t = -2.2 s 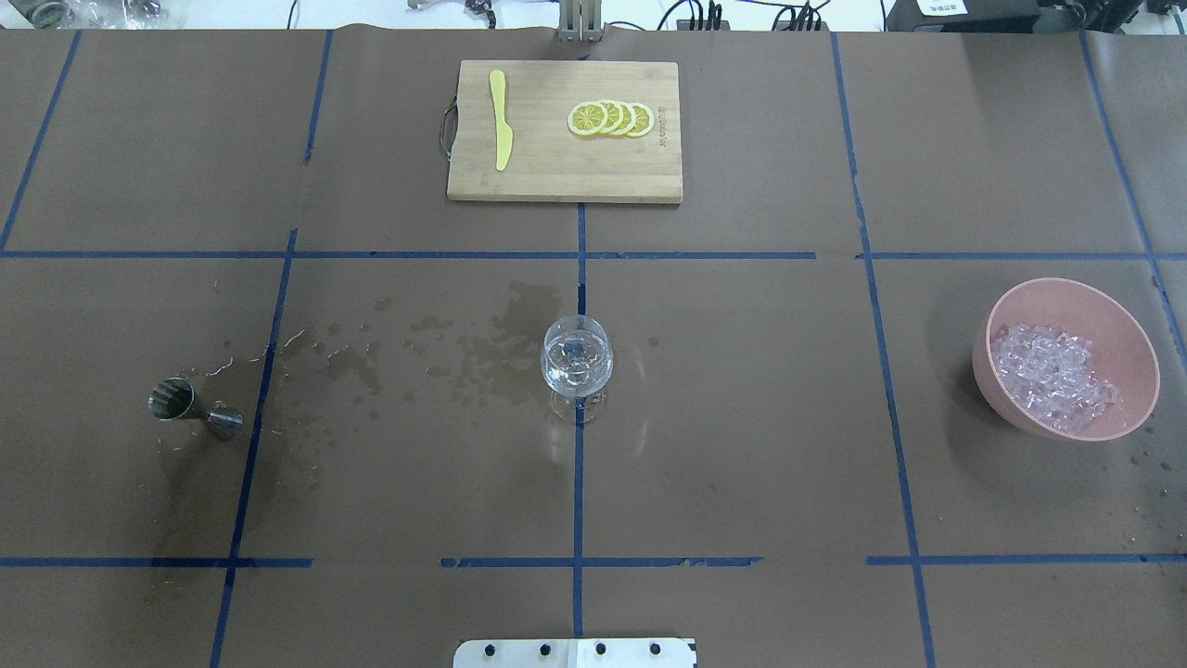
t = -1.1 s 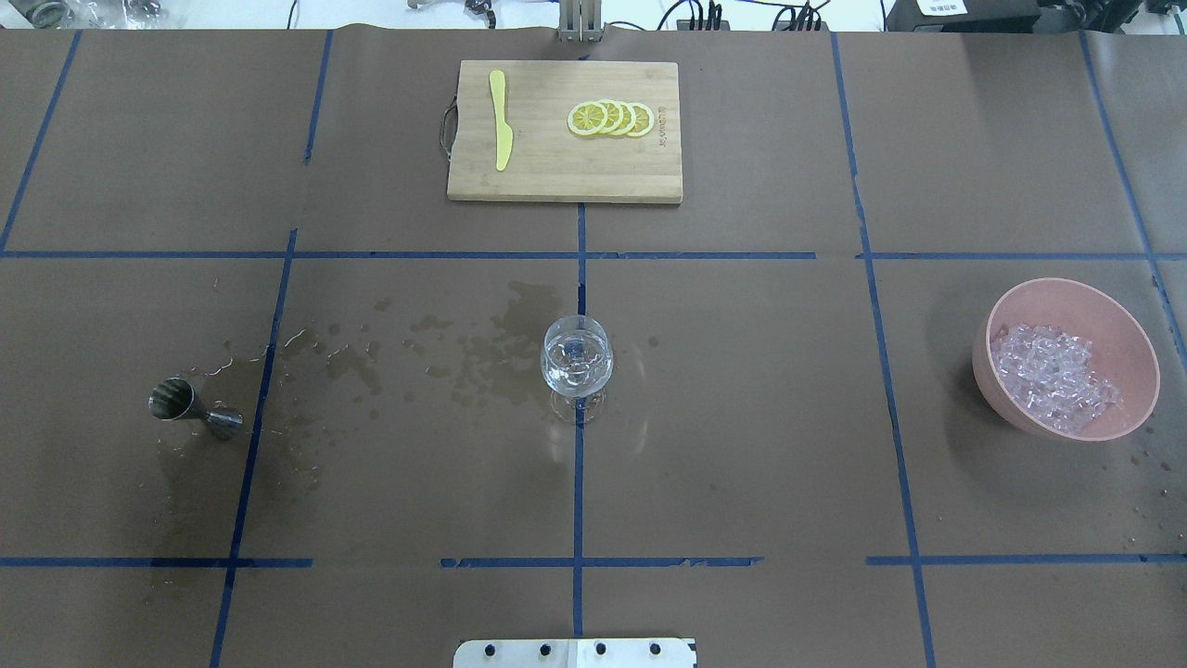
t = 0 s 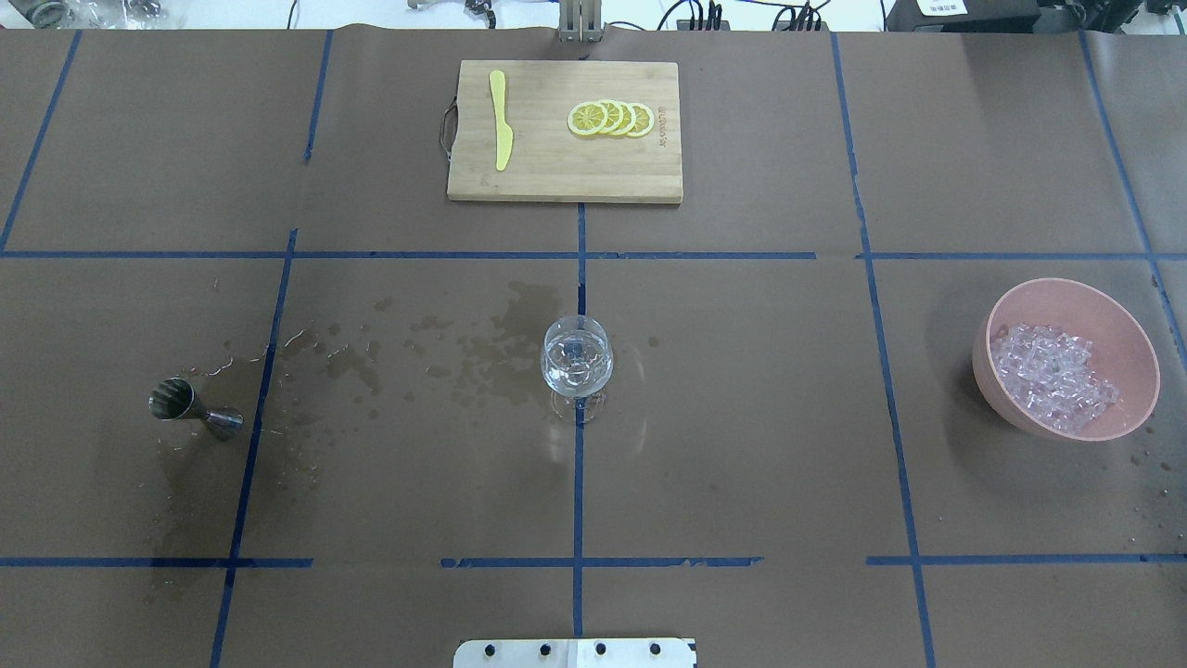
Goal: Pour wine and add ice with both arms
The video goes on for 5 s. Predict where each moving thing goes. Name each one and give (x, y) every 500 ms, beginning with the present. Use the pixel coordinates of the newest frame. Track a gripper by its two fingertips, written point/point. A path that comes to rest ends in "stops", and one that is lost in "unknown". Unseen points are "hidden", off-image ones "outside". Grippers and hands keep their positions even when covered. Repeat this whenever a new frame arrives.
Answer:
robot's left gripper: outside outside (61, 214)/(112, 229) (137, 262)/(191, 281) (149, 332)/(206, 351) (161, 387)/(221, 402) (170, 409)/(231, 422) (196, 416)/(256, 429) (210, 414)/(270, 425) (210, 409)/(261, 417) (217, 407)/(256, 413)

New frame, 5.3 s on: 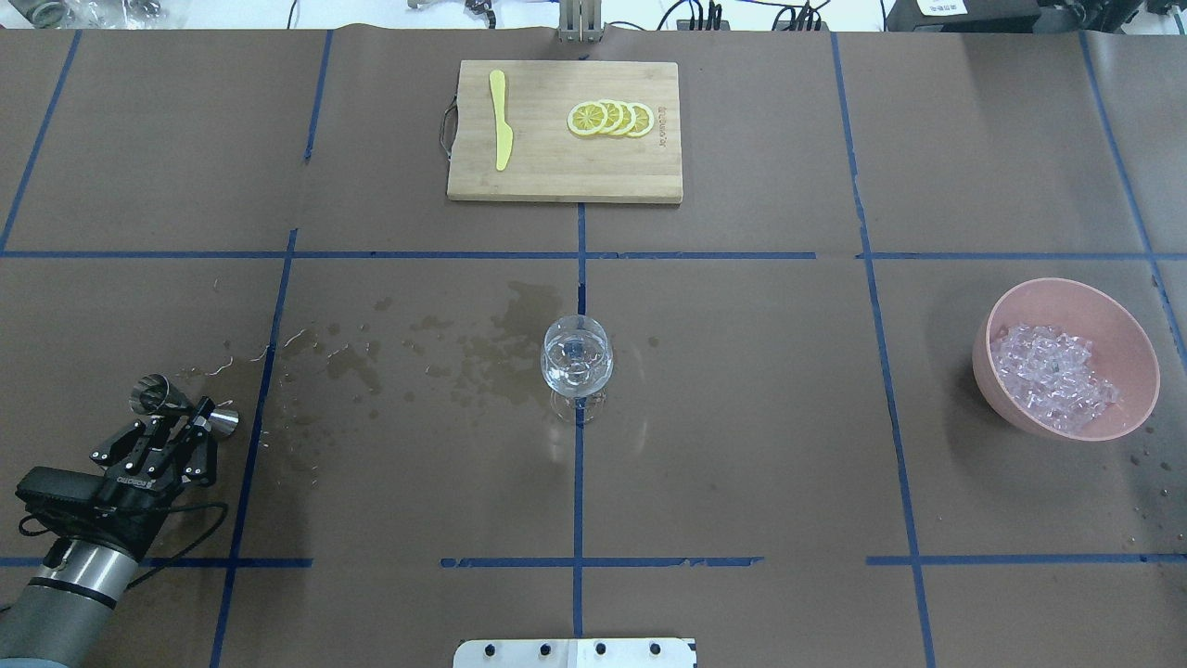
steel jigger: (182, 406) (185, 398) (189, 390) (215, 377) (282, 356) (352, 338) (406, 321) (477, 297) (506, 292) (515, 293) (521, 296)
robot's left gripper: (226, 406)/(249, 410) (231, 405)/(245, 407) (236, 400)/(250, 403) (257, 382)/(273, 387) (332, 365)/(349, 370) (382, 344)/(401, 350) (439, 326)/(457, 334) (475, 309)/(493, 317) (496, 299)/(512, 308) (503, 301)/(517, 311) (518, 301)/(530, 312)

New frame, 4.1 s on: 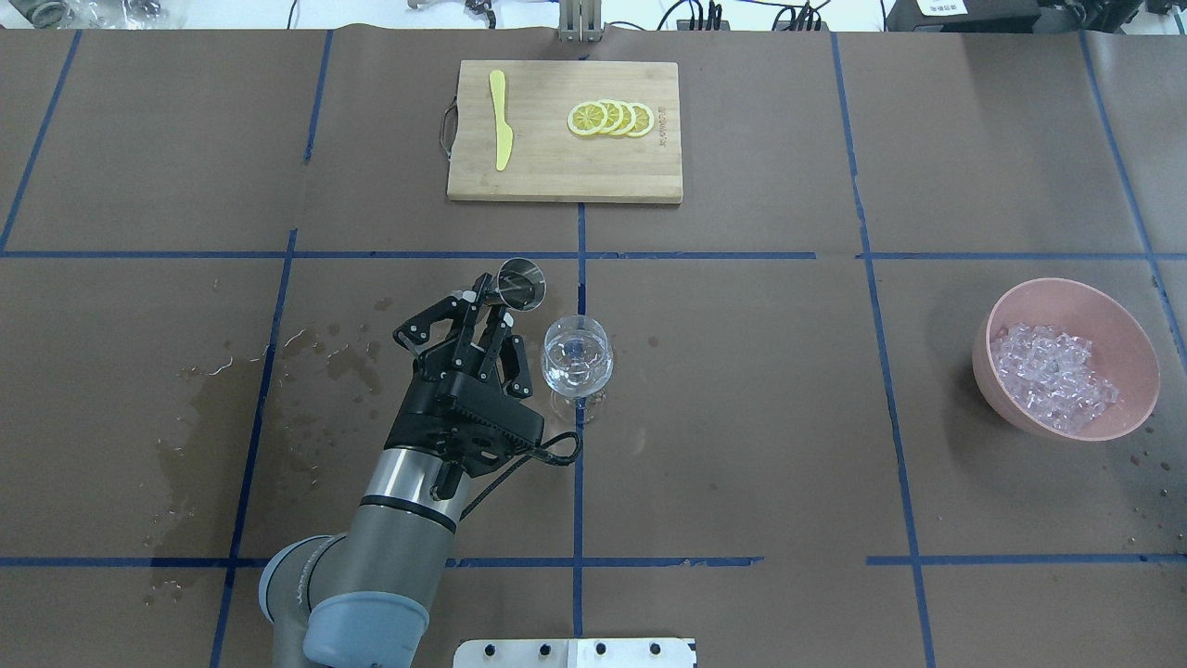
steel jigger: (510, 291) (516, 294) (522, 296) (520, 294) (515, 292) (506, 289) (501, 289) (499, 284) (457, 274) (382, 275) (212, 299)
robot's left gripper: (497, 299)/(513, 308) (504, 301)/(518, 311) (519, 301)/(531, 311) (519, 296)/(528, 307) (516, 292)/(522, 303) (510, 288)/(513, 298) (510, 289)/(510, 299) (511, 288)/(511, 298) (469, 274)/(481, 284) (382, 288)/(401, 295) (261, 316)/(278, 321)
robot's right gripper: outside outside outside outside outside outside outside outside (1174, 257)/outside (1090, 263)/(1157, 260) (1065, 275)/(1133, 269)

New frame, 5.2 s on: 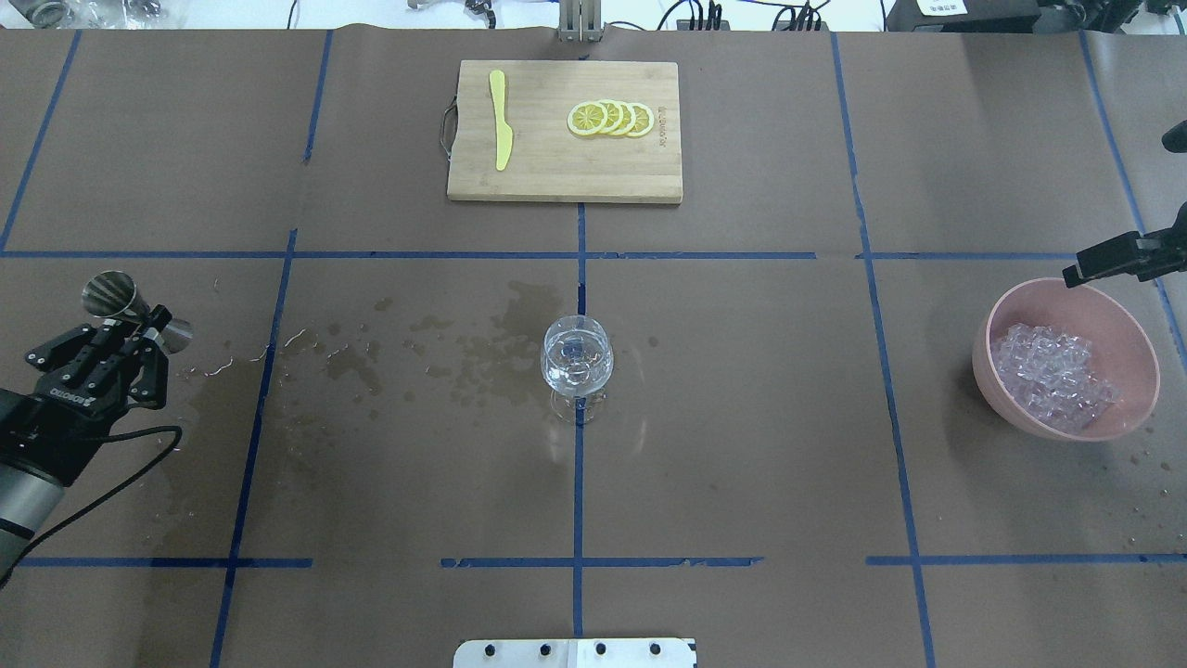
steel jigger: (134, 310) (136, 325) (138, 339) (152, 359) (165, 373) stops
robot's left gripper: (198, 323)/(214, 328) (179, 344)/(193, 348) (190, 352)/(204, 356) (212, 373)/(225, 377) (219, 381)/(232, 385) (225, 382)/(238, 386) (224, 382)/(238, 386) (218, 381)/(244, 389) (202, 387)/(257, 407) (181, 410)/(235, 439) (133, 440)/(185, 475)
robot's right gripper: (1068, 279)/(1136, 273) (1075, 284)/(1144, 277) (1088, 294)/(1159, 287) stops

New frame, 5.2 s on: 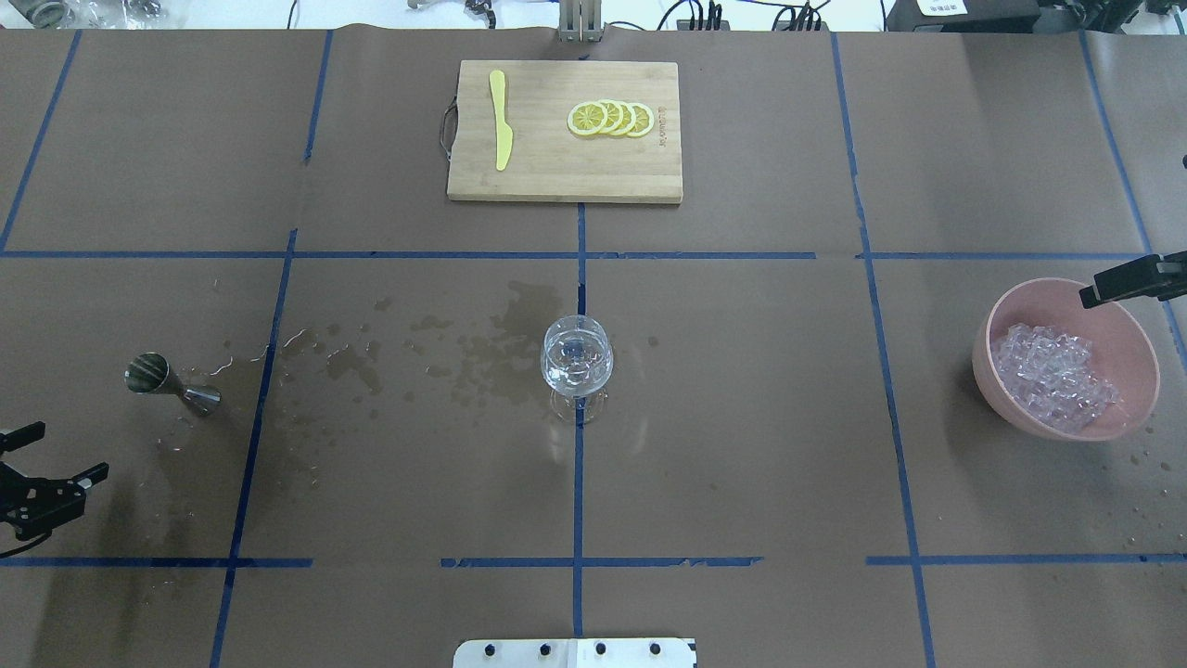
clear ice cube: (1042, 369) (1042, 369) (1042, 369) (1042, 369) (1042, 369) (1041, 365) (1037, 345) (956, 325) (809, 304) (628, 317) (582, 326)
robot's left gripper: (104, 438)/(156, 473) (44, 352)/(103, 385) (23, 272)/(77, 299) (15, 245)/(63, 264) (14, 243)/(61, 262) (11, 243)/(58, 263) (9, 242)/(56, 263) outside/(30, 293) stops
robot's right gripper: (1083, 300)/(1154, 293) (1051, 323)/(1120, 316) (1036, 339)/(1105, 329) (1032, 356)/(1102, 353) (1035, 365)/(1094, 364) (1045, 368)/(1081, 368) (1047, 356)/(1065, 356) (996, 306)/(1014, 306) (816, 289)/(834, 293) (628, 313)/(648, 320) (582, 323)/(603, 330)

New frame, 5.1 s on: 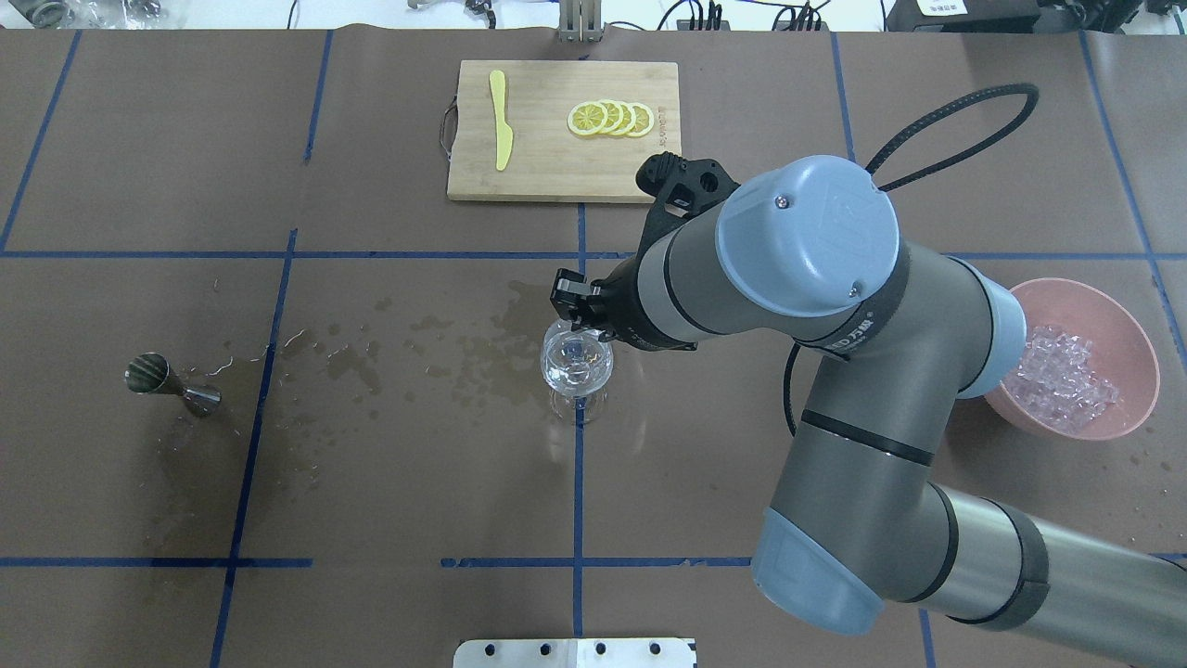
clear ice cube: (577, 327) (567, 334) (573, 355) stops
robot's left gripper: outside/(32, 292) outside/(32, 292) outside/(31, 292) outside/(24, 293) outside outside outside outside outside outside outside
robot's right gripper: (580, 323)/(601, 330) (572, 330)/(593, 337) (559, 330)/(604, 344) (593, 304)/(664, 328) (775, 248)/(847, 265) (974, 208)/(1053, 213) (1132, 200)/outside outside outside outside outside

